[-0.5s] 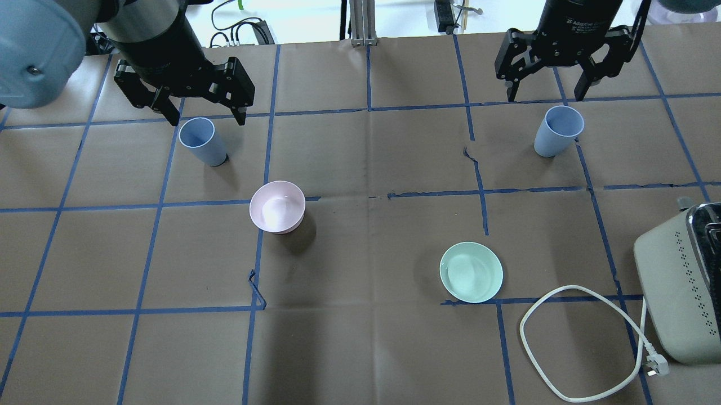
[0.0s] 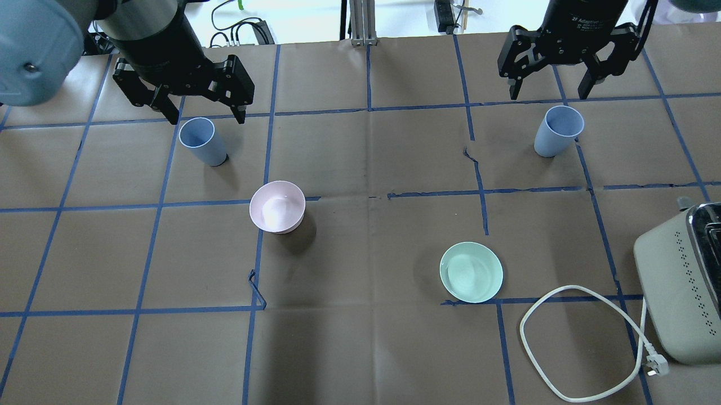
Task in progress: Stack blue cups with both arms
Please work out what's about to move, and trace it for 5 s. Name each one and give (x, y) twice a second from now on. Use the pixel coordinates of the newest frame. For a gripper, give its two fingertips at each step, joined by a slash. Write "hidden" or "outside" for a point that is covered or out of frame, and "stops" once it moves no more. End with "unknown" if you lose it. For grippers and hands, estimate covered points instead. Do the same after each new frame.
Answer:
blue cup: (204, 142) (204, 142) (204, 142) (204, 142) (204, 142) (204, 142) (207, 144) (220, 136) (275, 128) (344, 131) (358, 136)
blue cup: (558, 130) (558, 130) (558, 130) (558, 130) (558, 130) (558, 130) (558, 130) (556, 132) (564, 117) (585, 92) (592, 92)
robot's left gripper: (180, 120)/(241, 119) (178, 119)/(238, 118) (151, 114)/(208, 108) (160, 107)/(209, 103) (187, 117)/(230, 114) (204, 140)/(241, 138) (217, 145)/(232, 144) (225, 132)/(227, 132) (289, 119)/(292, 119) (363, 122)/(365, 121) (373, 130)/(376, 129)
robot's right gripper: (514, 96)/(577, 97) (518, 89)/(580, 89) (563, 62)/(621, 62) (587, 67)/(638, 65) (580, 104)/(626, 103) (570, 122)/(613, 122) (568, 128)/(608, 127) (574, 130)/(585, 131) (582, 118)/(584, 118) (612, 85)/(614, 85) (622, 86)/(624, 86)

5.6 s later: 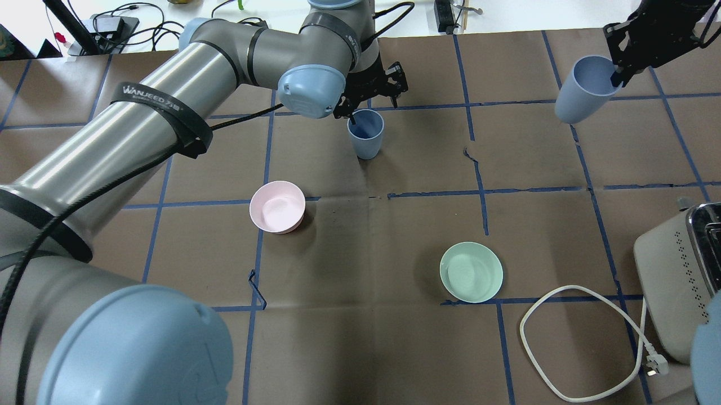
blue cup: (587, 89) (539, 73) (436, 72) (374, 82) (361, 101) (363, 113) (367, 119) stops
robot's left gripper: (355, 120)/(389, 106) (312, 107)/(358, 90) (255, 117)/(307, 105) (200, 139)/(255, 132) (181, 132)/(239, 125) (180, 133)/(238, 126) stops
robot's right gripper: (615, 84)/(617, 84) (563, 69)/(566, 69) (455, 68)/(457, 68) (392, 80)/(394, 81) (379, 101)/(381, 102) (380, 114)/(382, 114) (370, 110)/(385, 113) (366, 87)/(404, 97) (445, 65)/(498, 69) (507, 101)/(567, 105) (513, 118)/(576, 121)

